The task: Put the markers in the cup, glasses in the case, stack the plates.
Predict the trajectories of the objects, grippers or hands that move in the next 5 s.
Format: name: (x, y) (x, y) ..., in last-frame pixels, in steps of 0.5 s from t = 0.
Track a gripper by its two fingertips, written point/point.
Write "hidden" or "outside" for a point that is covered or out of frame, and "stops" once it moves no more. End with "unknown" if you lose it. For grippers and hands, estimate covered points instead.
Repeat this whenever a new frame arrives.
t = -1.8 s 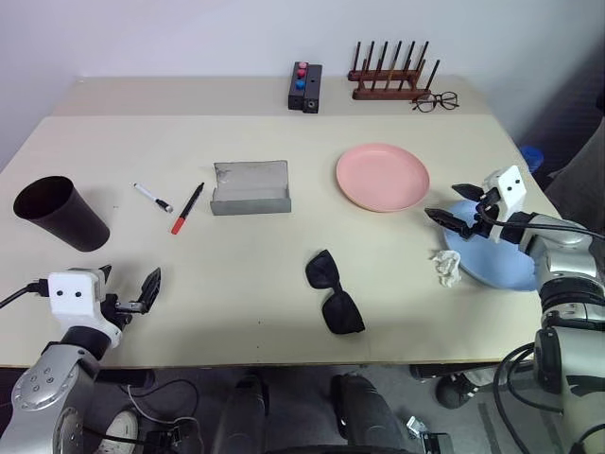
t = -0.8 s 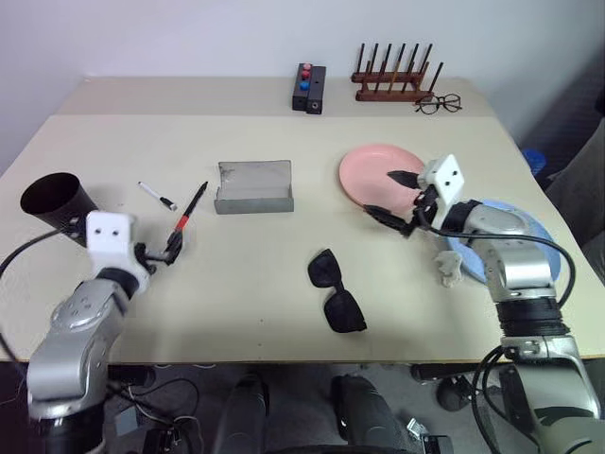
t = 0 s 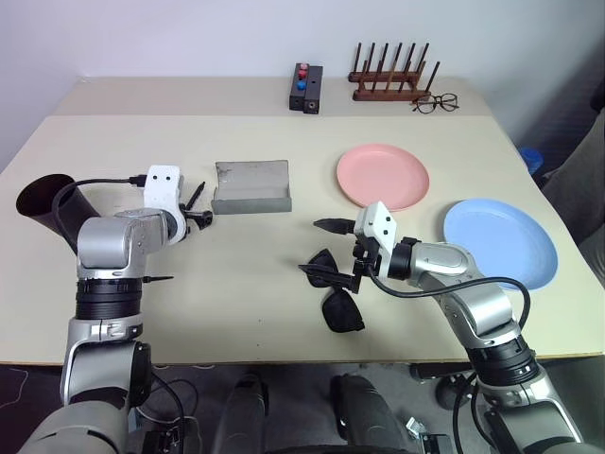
black marker with red cap: (188, 208) (189, 207) (189, 206) (185, 189) (84, 134) (6, 145) (9, 168) (13, 175) hidden hidden hidden
left gripper: (171, 210)/(211, 213) (176, 208)/(204, 209) (181, 205)/(197, 206) (180, 188)/(187, 188) (77, 128)/(82, 127) (0, 134)/(3, 133) (2, 157)/(6, 157) (8, 168)/(14, 168) (2, 181)/(30, 166) (64, 144)/(121, 131) (133, 196)/(168, 176)
right gripper: (298, 267)/(313, 223) (296, 264)/(312, 221) (295, 261)/(311, 218) (293, 257)/(309, 213) (281, 241)/(298, 198) (259, 233)/(278, 189) (249, 233)/(268, 190) (249, 234)/(269, 192) (248, 235)/(268, 193) (252, 229)/(274, 188) (255, 225)/(277, 186)

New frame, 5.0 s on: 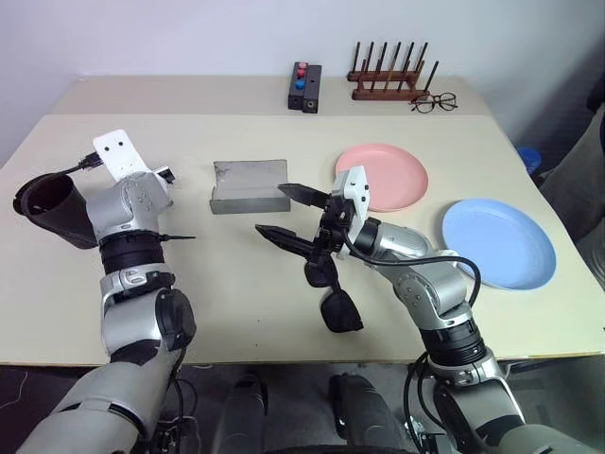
white marker with black cap: hidden hidden hidden hidden (10, 98) hidden (4, 172) (6, 174) hidden hidden (73, 199)
left gripper: (133, 196)/(168, 176) (146, 203)/(168, 186) (150, 203)/(164, 193) (154, 202)/(160, 201) (68, 148)/(74, 147) (8, 152)/(12, 150) (2, 176)/(7, 174) (7, 178)/(14, 176) (4, 189)/(33, 175) (0, 197)/(42, 174) (167, 160)/(214, 165)
right gripper: (255, 225)/(277, 186) (257, 229)/(280, 190) (258, 230)/(281, 192) (259, 231)/(282, 193) (258, 233)/(280, 195) (254, 227)/(276, 187) (253, 223)/(274, 182) (252, 223)/(273, 182) (252, 223)/(273, 182) (251, 223)/(272, 183) (275, 229)/(293, 186)

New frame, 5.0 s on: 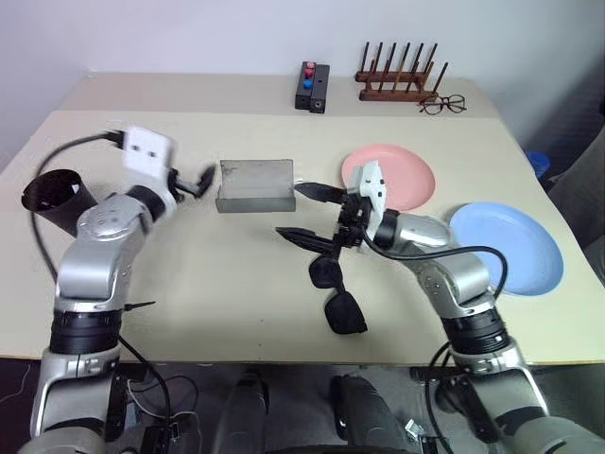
gray glasses case: (251, 188) (254, 188) (257, 201) (257, 233) (257, 264) (257, 270) stops
black sunglasses: (335, 292) (335, 292) (335, 292) (335, 292) (335, 292) (335, 292) (335, 292) (336, 292) (340, 288) (345, 284) (358, 259)
left gripper: (167, 160)/(214, 165) (217, 187)/(243, 206) (239, 214)/(251, 234) (240, 245)/(246, 267) (242, 276)/(241, 301) (240, 273)/(241, 304) (237, 272)/(241, 303) (234, 269)/(244, 299) (236, 265)/(246, 295) (237, 262)/(249, 292) (220, 242)/(235, 270)
right gripper: (275, 229)/(293, 186) (318, 253)/(332, 209) (337, 266)/(349, 223) (341, 276)/(353, 236) (346, 286)/(357, 249) (342, 290)/(358, 260) (333, 289)/(355, 266) (329, 287)/(352, 270) (335, 284)/(349, 272) (340, 280)/(347, 273) (352, 260)/(356, 254)

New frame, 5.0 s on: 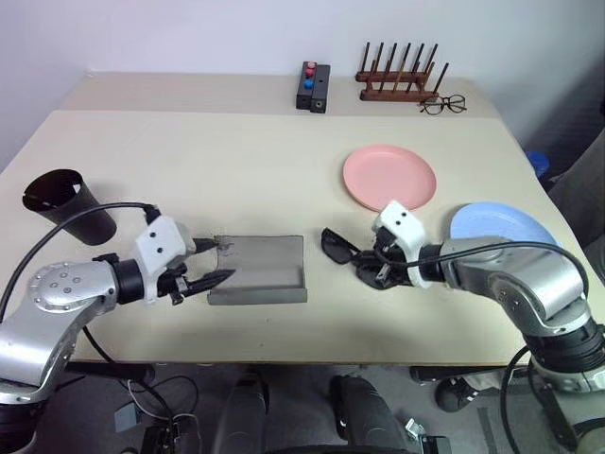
gray glasses case: (257, 270) (252, 272) (251, 272) (251, 274) (251, 274) (250, 276) (250, 280) (250, 285) (250, 280) (251, 271) (251, 271)
black sunglasses: (358, 259) (291, 242) (253, 262) (246, 277) (250, 280) (251, 280) hidden hidden hidden (251, 280) (251, 280)
left gripper: (220, 242)/(235, 270) (172, 241)/(194, 264) (156, 257)/(178, 279) (157, 261)/(178, 284) (181, 235)/(191, 246) (212, 221)/(215, 224) (225, 249)/(227, 254) (238, 278)/(240, 283) (238, 292)/(240, 296) (237, 306)/(239, 311) (218, 248)/(220, 252)
right gripper: (352, 260)/(356, 254) (288, 244)/(292, 238) (250, 265)/(253, 259) (237, 284)/(241, 264) (260, 270)/(262, 235) (296, 264)/(297, 222) (315, 256)/(319, 217) (334, 248)/(341, 212) (340, 243)/(347, 208) (337, 242)/(345, 207) (333, 243)/(341, 208)

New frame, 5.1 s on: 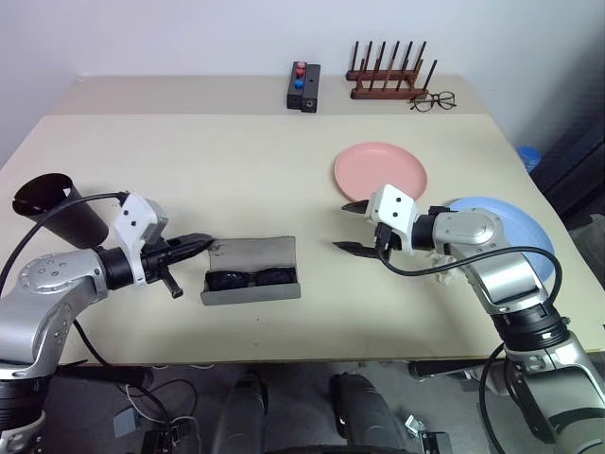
gray glasses case: (251, 271) (251, 271) (251, 271) (251, 275) (250, 282) (250, 290) stops
pink plate: (383, 177) (383, 177) (383, 177) (383, 177) (383, 177) (383, 177) (383, 177) (383, 177) (383, 177) (391, 170) (473, 152)
left gripper: (213, 236)/(215, 240) (214, 225)/(216, 229) (215, 214)/(217, 217) (219, 221)/(221, 225) (218, 239)/(220, 243) (217, 256)/(219, 261) (162, 258)/(164, 263) (162, 274)/(164, 278) (199, 262)/(201, 266) (226, 260)/(228, 265) (283, 242)/(285, 246)
right gripper: (332, 243)/(340, 208) (325, 247)/(334, 211) (318, 250)/(327, 214) (315, 252)/(324, 216) (315, 252)/(325, 217) (316, 253)/(325, 218) (320, 242)/(333, 207) (335, 227)/(347, 194) (353, 220)/(368, 190) (377, 210)/(382, 201) (454, 199)/(461, 189)

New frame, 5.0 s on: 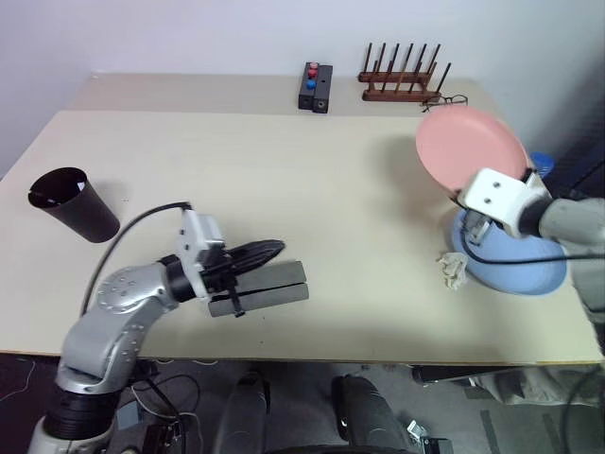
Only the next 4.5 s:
pink plate: (473, 152) (504, 233) (498, 236) stops
crumpled white tissue: (446, 267) (446, 267) (446, 267) (439, 260) (463, 229) (481, 225) (484, 237) stops
left gripper: (283, 242)/(285, 246) (317, 239)/(319, 244) (306, 234)/(308, 238) (306, 238)/(308, 242) (291, 243)/(292, 247) (265, 234)/(267, 237) (213, 221)/(216, 224) (163, 224)/(167, 227) (161, 218)/(164, 219) (169, 213)/(172, 215)
right gripper: (454, 199)/(461, 189) (489, 269)/(497, 238) (447, 276)/(452, 250) (443, 267)/(446, 258) (468, 235)/(471, 229) (452, 217)/(464, 196) (407, 212)/(424, 183) (381, 215)/(397, 190) (375, 216)/(391, 191) (375, 216)/(392, 191)

